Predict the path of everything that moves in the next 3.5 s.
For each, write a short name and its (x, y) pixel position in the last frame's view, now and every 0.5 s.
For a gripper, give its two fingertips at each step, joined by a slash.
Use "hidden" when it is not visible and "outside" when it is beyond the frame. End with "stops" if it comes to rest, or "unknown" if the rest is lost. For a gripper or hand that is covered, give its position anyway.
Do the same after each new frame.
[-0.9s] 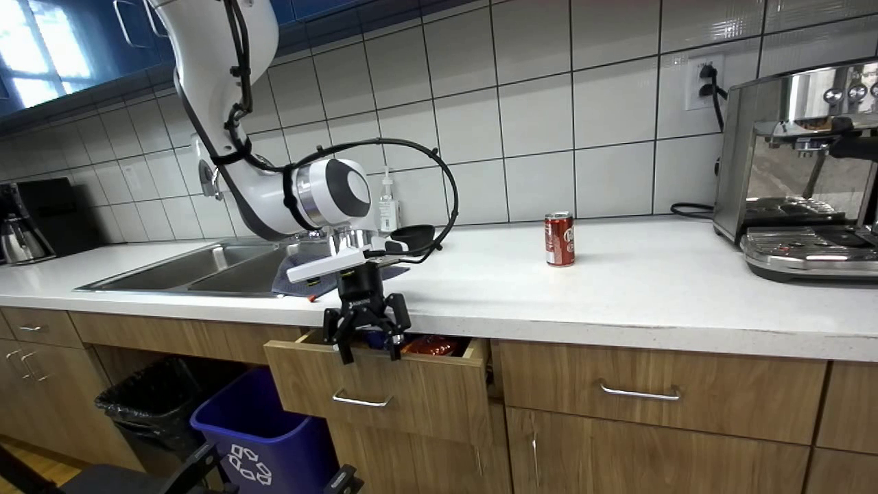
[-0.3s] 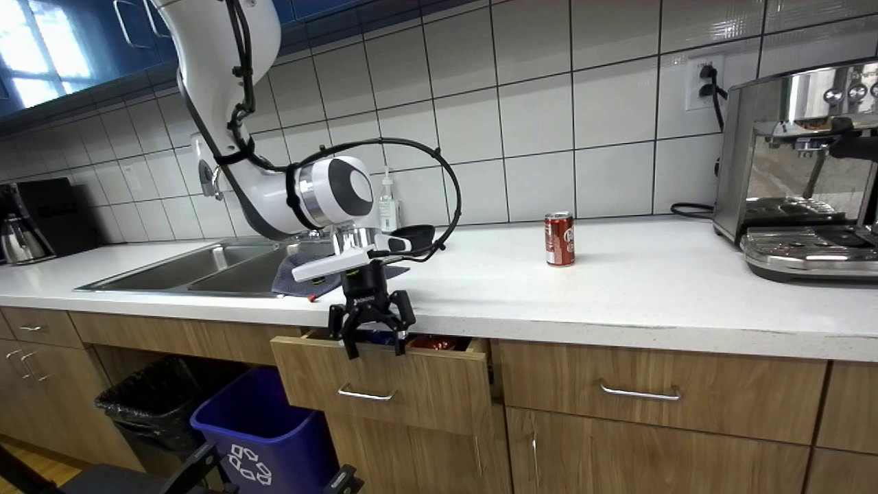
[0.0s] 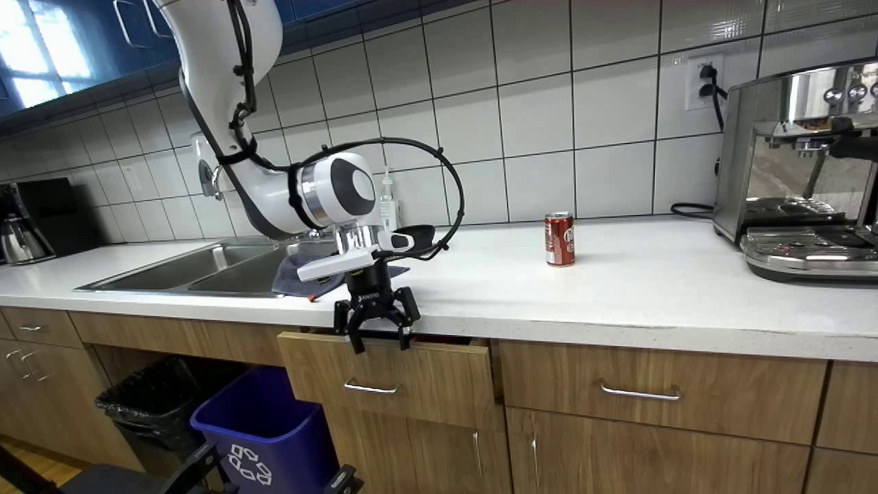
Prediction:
gripper: (405, 351)/(361, 358) (410, 350)/(367, 356) (411, 352)/(368, 358) (409, 355)/(367, 358) (403, 352)/(361, 354) (395, 343)/(353, 344) (391, 328)/(349, 329) (390, 312)/(349, 312)

